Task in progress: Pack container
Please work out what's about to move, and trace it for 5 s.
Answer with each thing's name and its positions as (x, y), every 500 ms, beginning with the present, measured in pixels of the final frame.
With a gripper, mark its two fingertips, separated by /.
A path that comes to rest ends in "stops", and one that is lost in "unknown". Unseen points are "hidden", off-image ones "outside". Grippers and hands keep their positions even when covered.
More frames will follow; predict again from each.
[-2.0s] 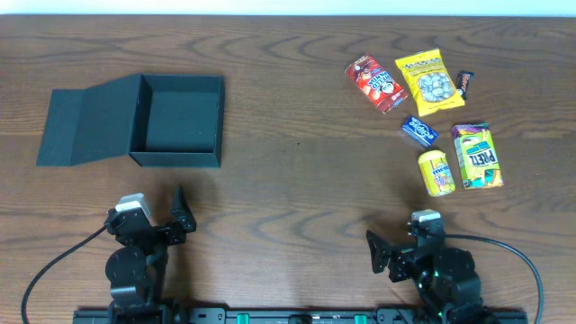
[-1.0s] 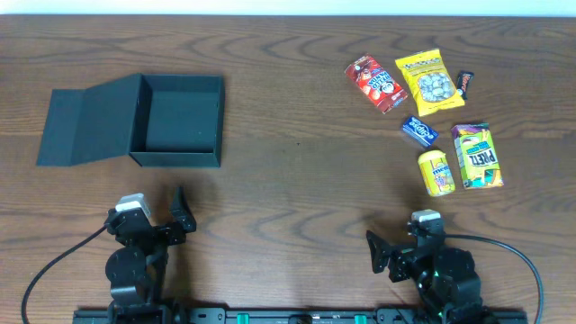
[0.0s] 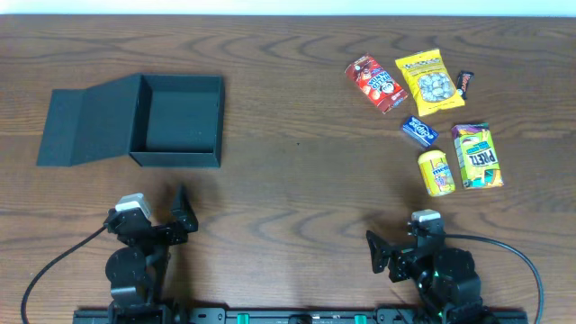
dark box with hinged lid: (133, 121) (133, 121) (133, 121) (133, 121) (133, 121) (140, 118) (197, 109) (267, 102) (285, 106) (300, 109) (300, 109)
left gripper: (183, 185)/(137, 194) (177, 176)/(138, 186) (193, 153)/(170, 148) (208, 131)/(201, 109) (221, 126)/(221, 102) (224, 129)/(223, 110) (258, 147)/(263, 132) (290, 172)/(302, 162) (292, 174)/(305, 165) (290, 170)/(306, 162) (280, 151)/(294, 136)

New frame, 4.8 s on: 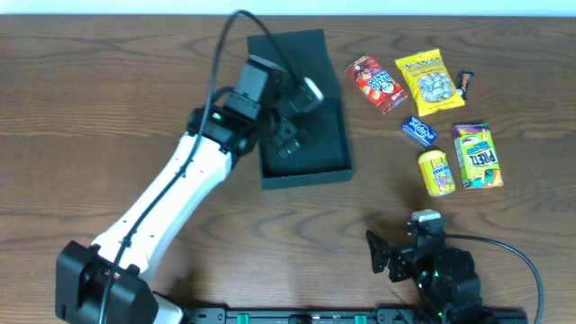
left gripper: (284, 154)/(301, 141) (275, 147)/(285, 128) (265, 139)/(270, 115) (263, 135)/(266, 110) (264, 132)/(266, 108) (265, 130)/(265, 105) (271, 126)/(270, 100) (250, 136)/(246, 105) (228, 173)/(228, 134) (225, 195)/(230, 153) (226, 197)/(232, 155)

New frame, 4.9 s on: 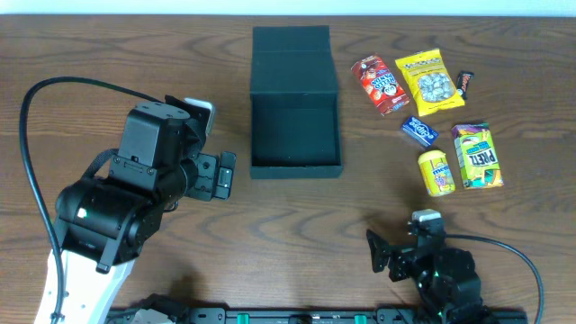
yellow candy bag: (430, 82) (430, 82) (430, 82) (430, 82) (430, 82) (430, 82) (429, 81) (427, 80) (423, 77) (395, 64) (363, 55)
right gripper: (369, 230)/(410, 222) (371, 212)/(409, 208) (374, 194)/(407, 195) (405, 147)/(418, 131) (438, 97)/(435, 69) (440, 83)/(436, 60) (432, 87)/(427, 70) (433, 86)/(430, 73) (432, 84)/(430, 75) (406, 68)/(403, 59) (377, 56)/(373, 47)

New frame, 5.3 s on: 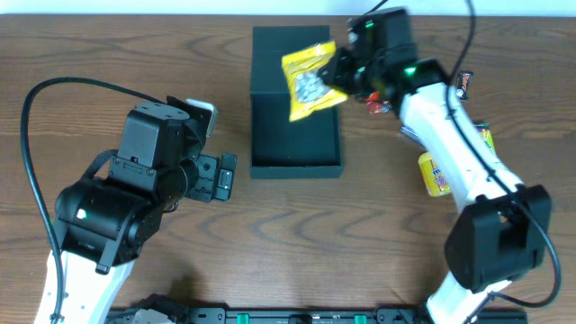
yellow candy bag: (314, 80) (289, 109) (283, 126) (288, 137) (287, 137) (281, 137) stops
right gripper: (324, 79)/(321, 71) (284, 110)/(286, 101) (277, 125)/(279, 114) (280, 132)/(283, 112) (293, 143)/(295, 124) (287, 147)/(289, 129) (299, 142)/(301, 120) (353, 100)/(354, 71) (443, 116)/(450, 83) (454, 131)/(460, 101) (459, 145)/(464, 118)

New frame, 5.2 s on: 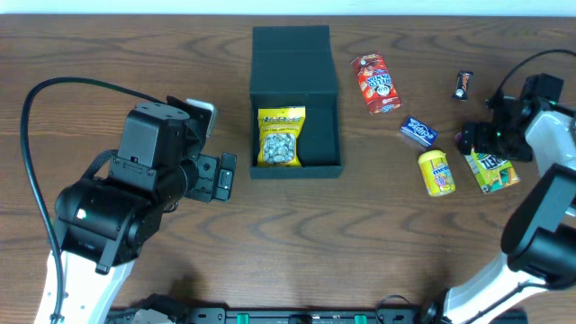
green Pretz box: (487, 158) (487, 158) (487, 158) (487, 158) (485, 158) (472, 135) (451, 98) (352, 93) (312, 119) (315, 134) (318, 136)
right gripper: (462, 152)/(466, 126) (469, 155)/(467, 129) (469, 159)/(464, 133) (466, 162)/(460, 137) (465, 157)/(462, 138) (455, 129)/(454, 114) (437, 90)/(438, 74) (337, 87)/(336, 67) (292, 112)/(292, 90) (292, 125)/(292, 102) (293, 127)/(294, 102)

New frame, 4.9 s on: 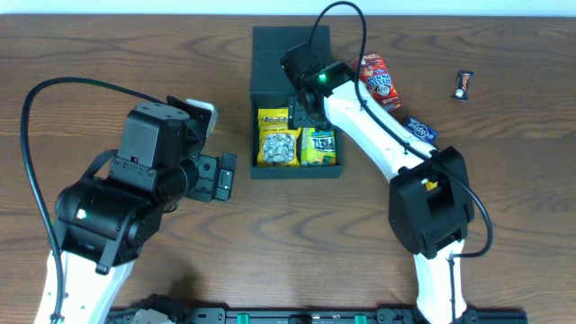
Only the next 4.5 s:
right gripper: (292, 127)/(292, 102) (297, 127)/(298, 105) (297, 126)/(298, 103) (296, 128)/(296, 106) (303, 111)/(302, 86) (364, 82)/(366, 52) (385, 69)/(385, 37) (378, 78)/(375, 50) (370, 89)/(365, 63) (365, 97)/(359, 72)

